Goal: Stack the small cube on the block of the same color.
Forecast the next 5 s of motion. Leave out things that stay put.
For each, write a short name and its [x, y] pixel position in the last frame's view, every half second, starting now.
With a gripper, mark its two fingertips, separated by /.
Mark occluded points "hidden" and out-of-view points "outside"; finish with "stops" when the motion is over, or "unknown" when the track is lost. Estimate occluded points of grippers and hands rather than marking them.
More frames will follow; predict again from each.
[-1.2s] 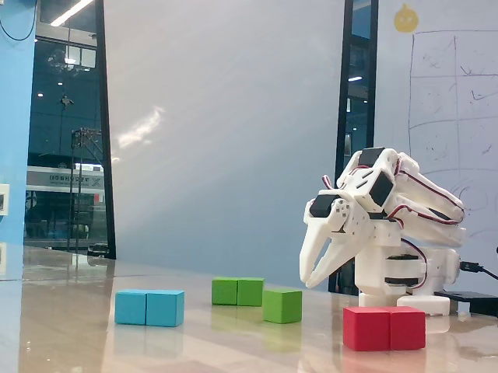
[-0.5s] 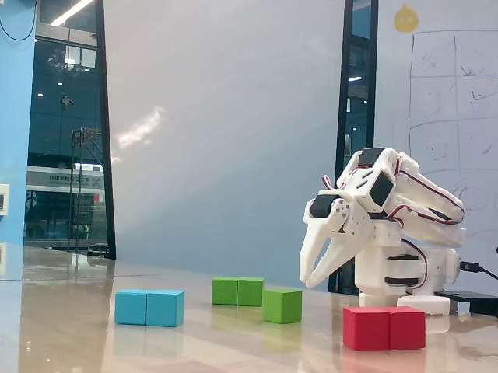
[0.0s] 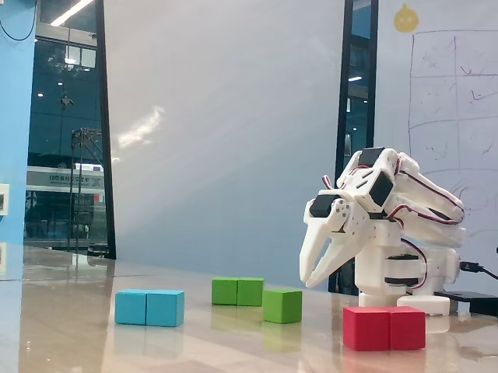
small green cube: [282, 305] [282, 305] [282, 305] [282, 305] [282, 305] [282, 305] [282, 305] [281, 305] [281, 305] [280, 303] [216, 249]
gripper: [309, 284]/[309, 284] [309, 284]/[309, 284] [309, 283]/[309, 283] [291, 247]/[291, 247] [286, 282]/[286, 282] [287, 288]/[271, 289] [301, 287]/[267, 294] [295, 303]/[260, 310] [293, 312]/[266, 318] [290, 311]/[269, 315] [225, 260]/[202, 258]

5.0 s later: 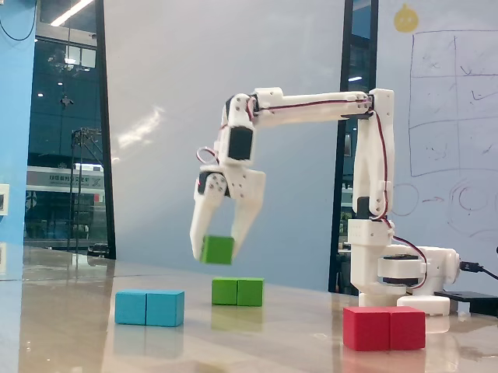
small green cube: [216, 249] [216, 239] [226, 255] [226, 266] [231, 266] [235, 266] stops
gripper: [225, 260]/[202, 258] [224, 250]/[203, 248] [241, 265]/[220, 265] [234, 274]/[213, 273] [242, 274]/[221, 275] [248, 275]/[219, 277] [256, 274]/[220, 281] [264, 284]/[232, 292] [268, 281]/[230, 269] [300, 297]/[270, 279] [306, 286]/[306, 285]

